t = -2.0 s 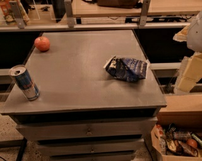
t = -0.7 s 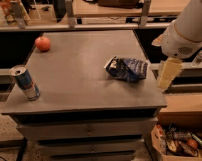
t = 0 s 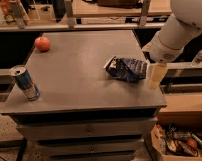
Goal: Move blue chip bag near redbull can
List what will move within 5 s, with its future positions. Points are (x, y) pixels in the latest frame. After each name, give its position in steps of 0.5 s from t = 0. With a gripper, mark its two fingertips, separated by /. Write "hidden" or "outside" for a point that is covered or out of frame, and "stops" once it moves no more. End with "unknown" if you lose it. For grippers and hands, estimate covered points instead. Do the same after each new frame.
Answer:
blue chip bag: (127, 69) (125, 68) (122, 68) (117, 67) (112, 66) (104, 65) (95, 66) (86, 66) (77, 66) (70, 63) (68, 61)
robot gripper with yellow fingers: (152, 88)/(143, 49) (142, 83)/(137, 59) (136, 79)/(132, 64) (131, 75)/(128, 65) (125, 69)/(122, 62) (118, 64)/(116, 58) (109, 60)/(107, 55) (100, 58)/(98, 53) (90, 57)/(88, 52) (83, 54)/(81, 49) (81, 51)/(80, 46)

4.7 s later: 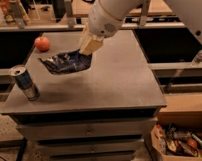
blue chip bag: (67, 63) (68, 60) (68, 57) (79, 70) (93, 88) (93, 88) (93, 88) (93, 88) (93, 88) (93, 87) (90, 86)
robot gripper with yellow fingers: (80, 53)/(79, 48) (81, 50)/(80, 45) (81, 47)/(80, 42) (81, 48)/(78, 36) (89, 64)/(78, 16) (92, 67)/(81, 20) (97, 76)/(87, 30) (102, 88)/(94, 43) (102, 96)/(94, 57) (101, 99)/(94, 68) (98, 93)/(95, 75)

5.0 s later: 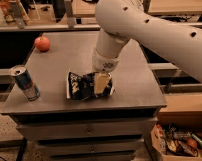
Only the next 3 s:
blue chip bag: (90, 86) (78, 78) (67, 71) (62, 70) (61, 73) (62, 77) (64, 77)
robot gripper with yellow fingers: (98, 93)/(95, 75) (87, 84)/(84, 68) (75, 75)/(74, 61) (70, 74)/(69, 60) (67, 74)/(66, 59) (67, 77)/(64, 56) (70, 82)/(62, 50)

